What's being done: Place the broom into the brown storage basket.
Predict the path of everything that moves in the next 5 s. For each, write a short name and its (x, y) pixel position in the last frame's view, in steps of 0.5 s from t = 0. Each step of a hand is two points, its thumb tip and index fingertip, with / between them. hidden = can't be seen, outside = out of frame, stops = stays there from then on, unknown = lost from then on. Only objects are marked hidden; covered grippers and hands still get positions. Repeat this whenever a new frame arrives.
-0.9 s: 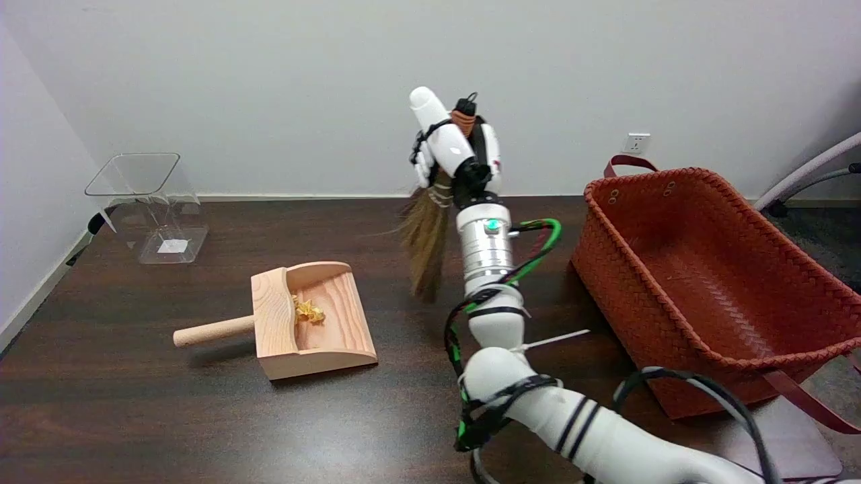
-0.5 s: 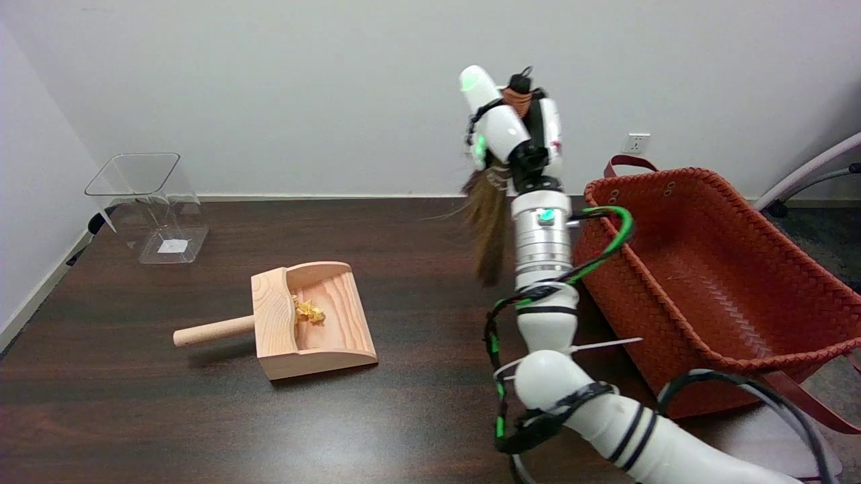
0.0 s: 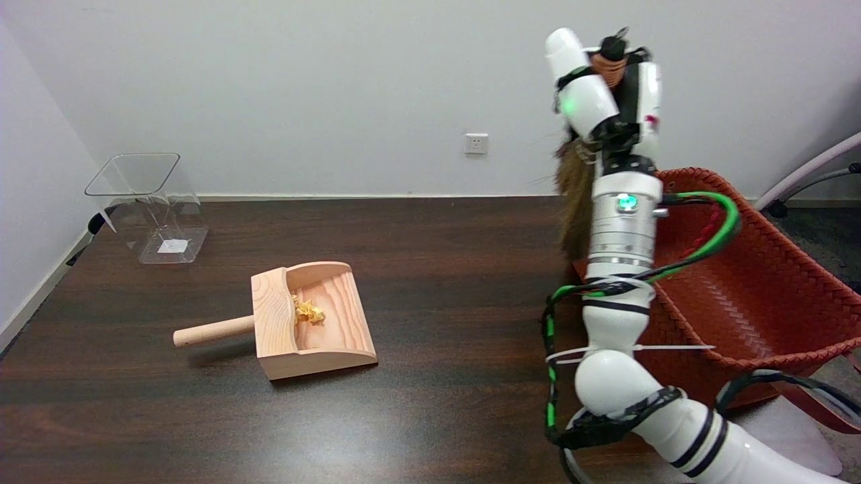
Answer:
small straw broom: (589, 156) (664, 136) (701, 141) (707, 176) (691, 200) (667, 212) (646, 215) (643, 224) (655, 261) stops
white five-fingered robot hand: (561, 36)/(623, 56) (639, 12)/(707, 31) (681, 25)/(745, 44) (692, 69)/(749, 87) (665, 103)/(719, 115) (623, 123)/(675, 127) (576, 138)/(624, 135) (567, 154)/(609, 149) (574, 168)/(587, 130) (557, 156)/(616, 95) (613, 113)/(690, 58)

